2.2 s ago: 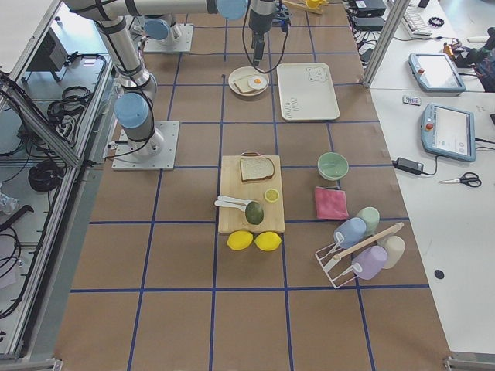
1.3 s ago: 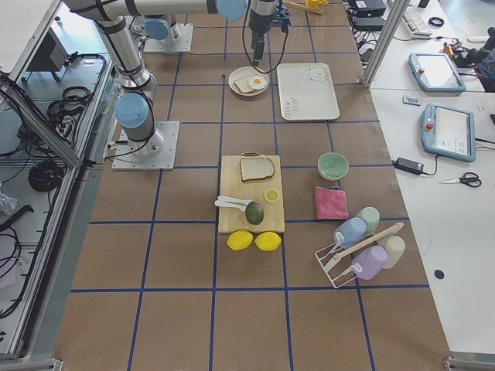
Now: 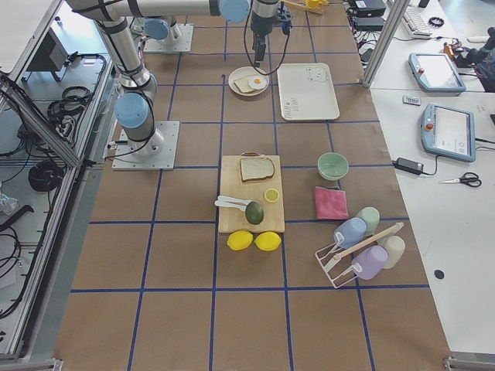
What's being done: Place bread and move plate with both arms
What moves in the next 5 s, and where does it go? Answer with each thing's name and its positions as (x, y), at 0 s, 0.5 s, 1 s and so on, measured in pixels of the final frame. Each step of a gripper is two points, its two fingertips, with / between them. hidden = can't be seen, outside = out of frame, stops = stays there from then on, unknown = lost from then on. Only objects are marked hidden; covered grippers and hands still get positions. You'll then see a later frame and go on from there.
robot's right gripper: (255, 51)/(256, 66) (256, 55)/(257, 70) (257, 57)/(258, 72) (263, 76)/(260, 93) (266, 105)/(262, 120) (268, 132)/(263, 147) (269, 149)/(263, 162) (270, 154)/(264, 167) (269, 157)/(264, 167) (269, 158)/(264, 168) (268, 162)/(266, 166)

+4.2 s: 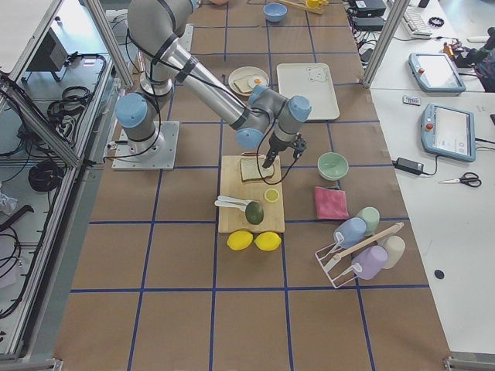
bread slice with brown crust: (257, 169) (257, 168) (258, 168) (259, 166) (262, 150) (265, 134) (267, 117) (263, 96) (259, 75) (252, 74) (248, 75)
robot's right gripper: (269, 157)/(264, 167) (269, 159)/(265, 168) (268, 162)/(267, 165) (269, 160)/(269, 162) (273, 153)/(272, 155) (276, 137)/(275, 138) (279, 107)/(278, 108) (276, 79)/(275, 80) (269, 67)/(268, 67) (261, 65)/(260, 66) (256, 69)/(255, 69)

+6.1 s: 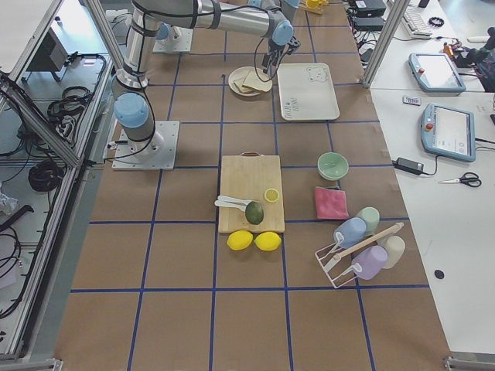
robot's left gripper: outside outside outside outside outside outside outside outside outside outside (264, 6)/(267, 15)
robot's right gripper: (273, 67)/(265, 73) (280, 60)/(272, 69) (285, 52)/(278, 64) (288, 56)/(284, 69) (287, 61)/(285, 76) (276, 63)/(276, 79) (268, 62)/(268, 78) stops

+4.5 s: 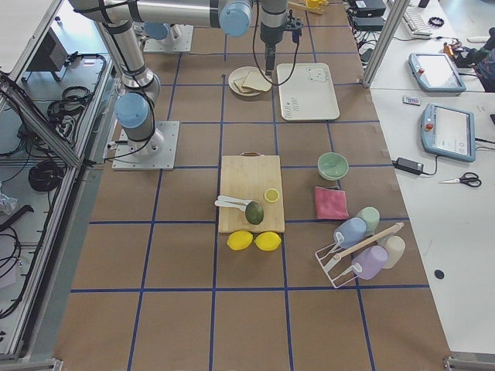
bread slice with brown crust: (258, 81) (258, 81) (258, 81) (258, 81) (258, 81) (258, 82) (258, 82) (259, 82) (262, 81) (266, 79) (278, 76)
round cream plate with bread and egg: (248, 81) (248, 81) (248, 81) (248, 81) (248, 81) (249, 82) (249, 82) (250, 82) (253, 79) (256, 77) (268, 73)
robot's left gripper: outside (264, 5)/(268, 14) (254, 32)/(258, 40) (246, 49)/(250, 56) (245, 55)/(248, 63) (245, 62)/(248, 69) (245, 66)/(247, 71) (245, 69)/(246, 70) (247, 68)/(247, 68) (251, 64)/(251, 65) (258, 56)/(259, 56)

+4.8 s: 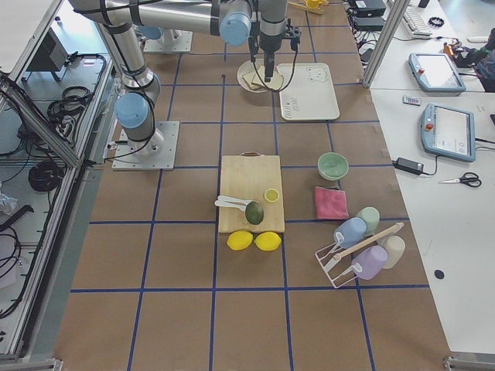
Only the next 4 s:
bread slice with brown crust: (268, 78) (289, 73) (311, 68) (323, 69) (321, 79) (319, 87) stops
round cream plate with bread and egg: (258, 76) (280, 70) (303, 64) (315, 65) (313, 75) (310, 84) stops
robot's left gripper: (254, 61)/(254, 61) (269, 47)/(269, 47) (296, 39)/(296, 40) (308, 53)/(309, 53) (305, 63)/(306, 63) (302, 65)/(304, 67) (305, 48)/(311, 52) (297, 11)/(300, 19) outside

